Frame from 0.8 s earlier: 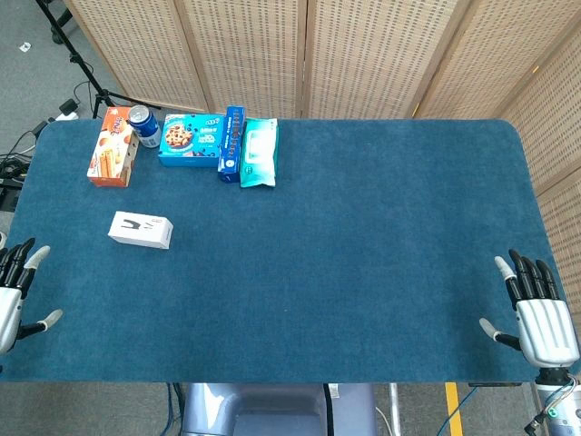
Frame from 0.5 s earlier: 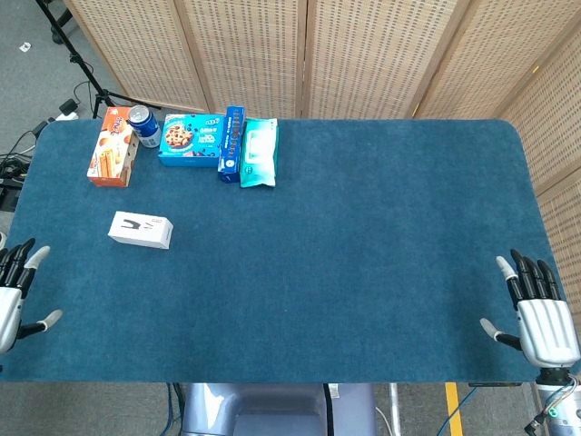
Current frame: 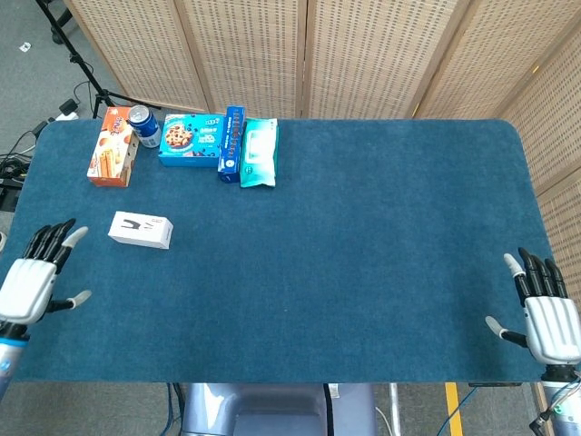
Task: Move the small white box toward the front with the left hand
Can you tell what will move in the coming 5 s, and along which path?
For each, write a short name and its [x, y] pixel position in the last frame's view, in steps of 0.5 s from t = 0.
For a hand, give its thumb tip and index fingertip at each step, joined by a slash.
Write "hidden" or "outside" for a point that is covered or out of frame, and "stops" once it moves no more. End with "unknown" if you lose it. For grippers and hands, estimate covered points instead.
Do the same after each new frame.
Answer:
small white box: [141, 230] [141, 230] [140, 232] [137, 234] [133, 243] [126, 270] [127, 275] [136, 260] [137, 259] [135, 258] [126, 268]
left hand: [89, 292]/[86, 229] [123, 253]/[133, 194] [129, 250]/[140, 207] [132, 249]/[144, 218] [125, 256]/[138, 224] [120, 279]/[136, 251] [122, 279]/[141, 244] [121, 269]/[141, 219] [117, 278]/[135, 225] [124, 269]/[139, 228] [114, 276]/[129, 249]
right hand: [488, 319]/[506, 255] [494, 313]/[515, 251] [497, 311]/[520, 249] [498, 310]/[523, 247] [494, 312]/[517, 249] [493, 312]/[515, 249] [493, 312]/[514, 249] stops

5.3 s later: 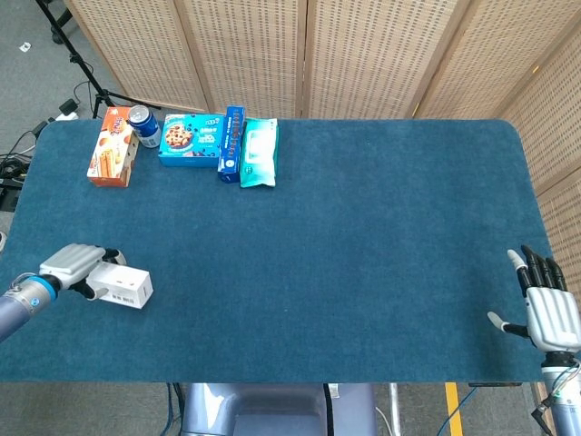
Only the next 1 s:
small white box: [118, 284] [130, 281] [135, 274]
left hand: [106, 291]/[123, 264] [116, 286]/[136, 253] [107, 271]/[120, 216]

